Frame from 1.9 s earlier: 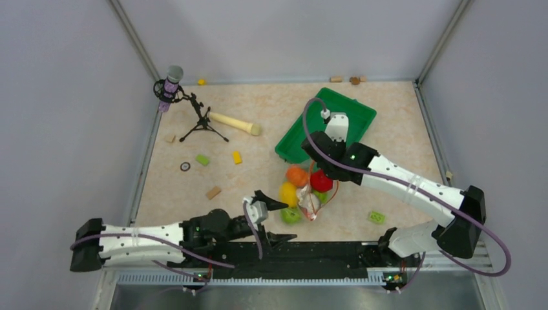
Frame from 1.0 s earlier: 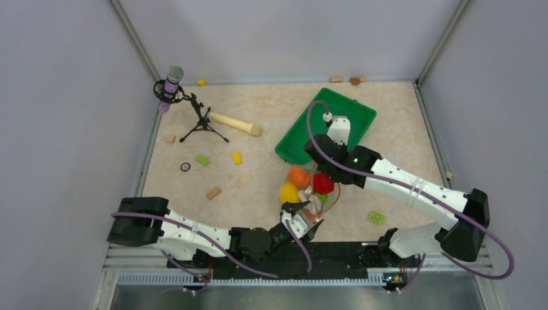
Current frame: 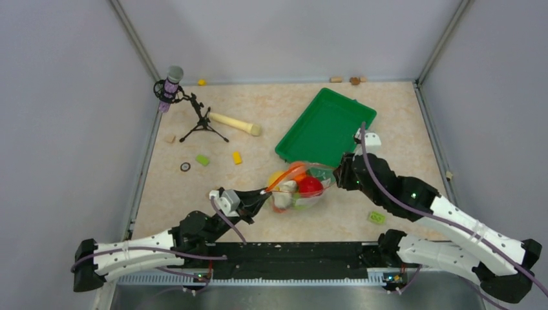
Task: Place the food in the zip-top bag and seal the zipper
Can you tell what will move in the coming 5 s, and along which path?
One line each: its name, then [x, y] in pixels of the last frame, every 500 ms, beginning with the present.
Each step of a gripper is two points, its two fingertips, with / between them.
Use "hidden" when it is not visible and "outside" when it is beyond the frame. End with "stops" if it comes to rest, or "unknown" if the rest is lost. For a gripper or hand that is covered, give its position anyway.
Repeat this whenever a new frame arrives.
clear zip-top bag of toy food: [299, 186] [300, 194] [301, 198] stops
robot's left gripper: [270, 190]/[271, 191] [276, 196]/[277, 197] [281, 196]/[282, 197] [284, 202]/[285, 204] [273, 189]/[287, 210] [270, 189]/[285, 209] [275, 190]/[285, 203] [281, 195]/[286, 204] [285, 202]/[285, 202] stops
robot's right gripper: [334, 171]/[342, 170] [296, 199]/[301, 171] [286, 208]/[283, 181] [287, 206]/[286, 187] [289, 199]/[289, 199] [291, 199]/[291, 199] [291, 198]/[291, 198] [291, 198]/[291, 198] [290, 205]/[290, 192] [282, 211]/[281, 196] [278, 208]/[278, 201]

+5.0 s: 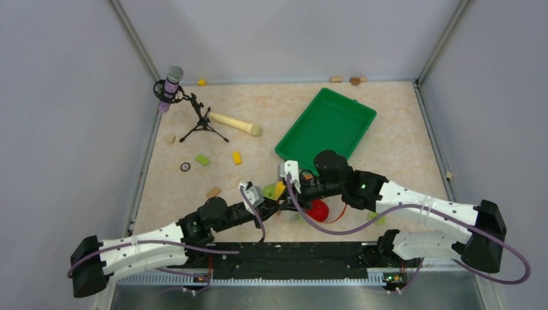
clear zip-top bag of toy food: [300, 200] [299, 200] [295, 196] [291, 195] [286, 194] [284, 196] [280, 195] [277, 194] [277, 194] [272, 192] [270, 191]
robot's left gripper: [285, 204]/[285, 204] [284, 203]/[284, 203] [276, 194]/[276, 194] [265, 185]/[265, 185] [260, 184]/[260, 184] [254, 182]/[254, 182] [247, 180]/[247, 180] [246, 181]/[246, 181] [245, 182]/[245, 182] [237, 180]/[237, 180] [234, 180]/[234, 180]
robot's right gripper: [278, 208]/[278, 201] [279, 203]/[279, 202] [283, 196]/[283, 195] [289, 192]/[289, 191] [292, 193]/[292, 192] [293, 193]/[293, 193] [295, 192]/[295, 192] [296, 192]/[296, 192] [297, 191]/[298, 190] stops

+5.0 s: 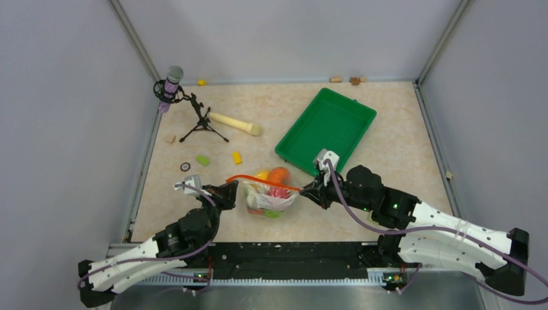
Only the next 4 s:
clear zip-top bag of toy food: [270, 191] [268, 191] [268, 191] [259, 196] [258, 197] [263, 193] [285, 178] [286, 185] [288, 188]
robot's left gripper: [235, 180]/[235, 180] [232, 180]/[232, 180] [232, 180]/[232, 180] [227, 173]/[227, 173] [225, 174]/[225, 174] [241, 162]/[244, 161] [249, 161]/[274, 160] [235, 167]/[260, 164] [227, 171]/[251, 165]
robot's right gripper: [301, 190]/[302, 189] [303, 188]/[304, 187] [305, 187]/[306, 187] [296, 198]/[297, 198] [288, 211]/[288, 211] [303, 196]/[303, 195] [317, 195]/[317, 195] [298, 232]/[299, 231] [293, 226]/[300, 219]

